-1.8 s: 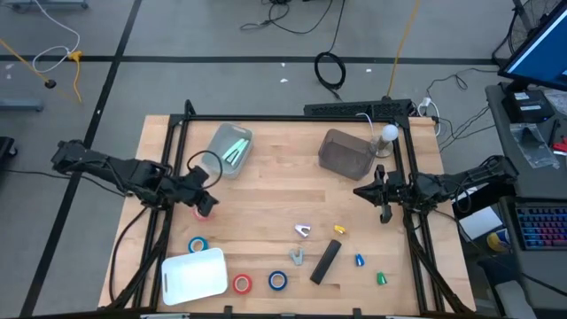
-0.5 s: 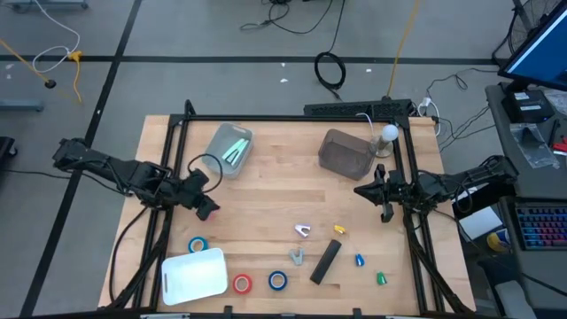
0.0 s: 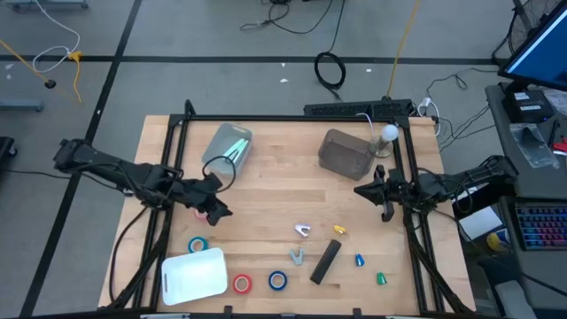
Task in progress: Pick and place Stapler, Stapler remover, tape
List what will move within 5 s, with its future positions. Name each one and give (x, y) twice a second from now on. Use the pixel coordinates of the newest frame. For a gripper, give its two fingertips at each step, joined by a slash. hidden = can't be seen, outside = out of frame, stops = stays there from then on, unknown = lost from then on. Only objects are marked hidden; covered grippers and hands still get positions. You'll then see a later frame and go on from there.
robot's left gripper: (228, 207)/(232, 213) (226, 187)/(230, 193) (229, 186)/(231, 193) (231, 193)/(231, 200) stops
robot's right gripper: (354, 190)/(354, 190) (352, 188)/(352, 188) (334, 198)/(334, 198) (319, 211)/(319, 211) (319, 224)/(319, 223) (321, 230)/(319, 226) (318, 234)/(315, 227) (325, 238)/(321, 231) (335, 245)/(327, 235) (343, 249)/(334, 240) (341, 256)/(332, 247)

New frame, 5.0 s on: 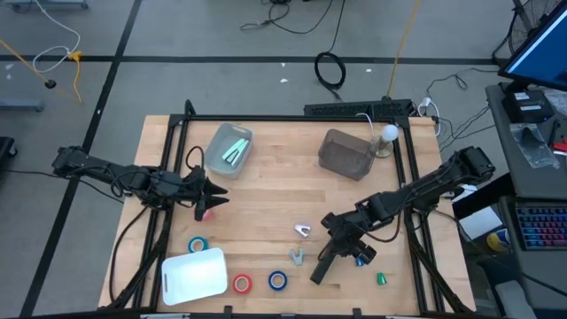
black stapler: (325, 261) (325, 261) (326, 261) (325, 259) (325, 259) (324, 257) (318, 251) (302, 223) (289, 189) (291, 183) (291, 183)
robot's left gripper: (228, 192)/(229, 200) (228, 190)/(229, 198) (228, 189)/(229, 197) (228, 189)/(229, 197) (228, 189)/(229, 197) (228, 190)/(229, 196) (230, 188)/(231, 194) (238, 182)/(238, 190) (251, 179)/(254, 189) (269, 177)/(272, 188) (278, 181)/(281, 191)
robot's right gripper: (341, 256)/(332, 247) (336, 256)/(327, 247) (337, 256)/(328, 247) (337, 257)/(328, 248) (337, 255)/(331, 247) (336, 253)/(331, 246) (335, 251)/(330, 245) (313, 222)/(310, 214) (301, 188)/(301, 180) stops

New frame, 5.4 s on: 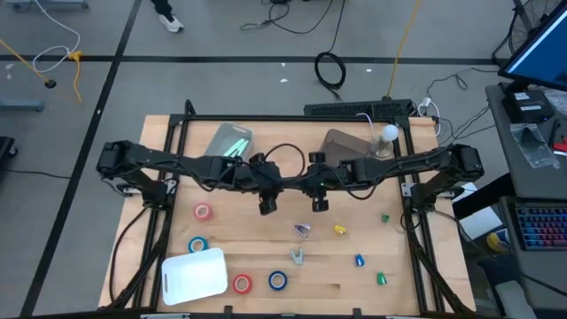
black stapler: (291, 183) (291, 183) (291, 183) (288, 183) (287, 184) (286, 184) (285, 184) (262, 172) (234, 156) (221, 150) (221, 151)
robot's left gripper: (281, 179)/(283, 189) (280, 174)/(283, 184) (279, 172)/(284, 188) (280, 172)/(284, 190) (277, 174)/(280, 190) (277, 178)/(279, 187) (274, 178)/(276, 187) (244, 168)/(248, 175) (222, 142)/(228, 147) (213, 144)/(220, 148) (218, 142)/(225, 146)
robot's right gripper: (302, 186)/(302, 178) (302, 186)/(302, 178) (302, 186)/(302, 178) (299, 186)/(299, 178) (295, 189)/(295, 181) (295, 190)/(294, 182) (295, 191)/(294, 180) (302, 192)/(303, 179) (314, 193)/(316, 181) stops

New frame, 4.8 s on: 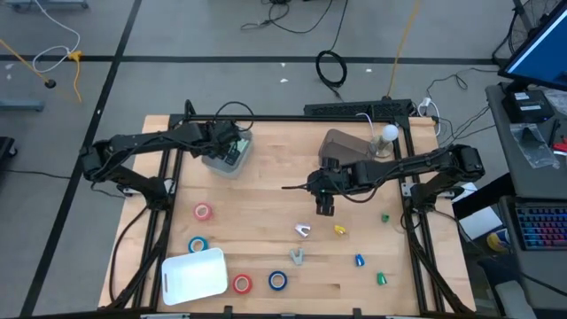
robot's left gripper: (216, 143)/(223, 147) (217, 145)/(224, 148) (216, 145)/(224, 149) (225, 141)/(234, 146) (235, 155)/(240, 161) (237, 164)/(242, 171) stops
robot's right gripper: (314, 193)/(316, 181) (314, 193)/(316, 181) (314, 193)/(316, 181) (315, 193)/(317, 182) (341, 201)/(344, 190) (383, 207)/(387, 195) (396, 215)/(398, 203) (391, 218)/(392, 207) (388, 219)/(390, 208) (384, 224)/(386, 213) (385, 224)/(386, 213)

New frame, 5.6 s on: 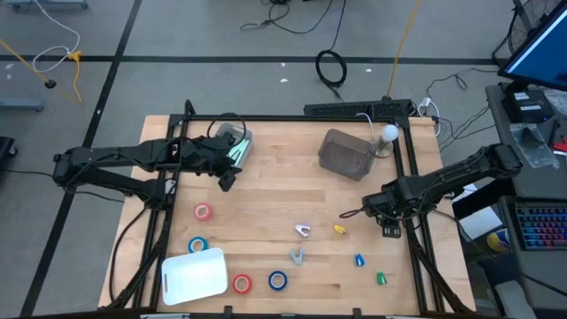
small green staple remover: hidden hidden hidden hidden hidden (311, 189) (311, 177) (310, 169) (306, 169) stops
robot's left gripper: (236, 161)/(242, 169) (236, 161)/(242, 169) (236, 161)/(242, 169) (237, 163)/(242, 170) (244, 167)/(248, 175) (260, 172)/(260, 182) (295, 175)/(295, 186) (303, 173)/(302, 185) (303, 168)/(303, 179) stops
robot's right gripper: (388, 224)/(388, 213) (384, 223)/(384, 213) (385, 221)/(385, 215) (381, 223)/(382, 220) (338, 225)/(339, 222) (312, 188)/(312, 185) (311, 173)/(311, 170) (311, 170)/(311, 167) (305, 170)/(305, 166) stops

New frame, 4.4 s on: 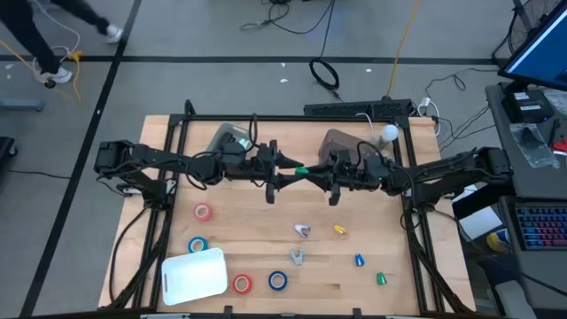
small green staple remover: (302, 171) (302, 170) (302, 169) (302, 168) (292, 166) (276, 161) (266, 159) hidden hidden (242, 145) (242, 145)
robot's left gripper: (304, 165)/(304, 176) (303, 166)/(303, 177) (303, 168)/(303, 176) (303, 169)/(303, 173) (302, 172)/(302, 176) (288, 175)/(288, 178) (245, 146)/(248, 149) (232, 137)/(236, 138) (236, 135)/(239, 137) stops

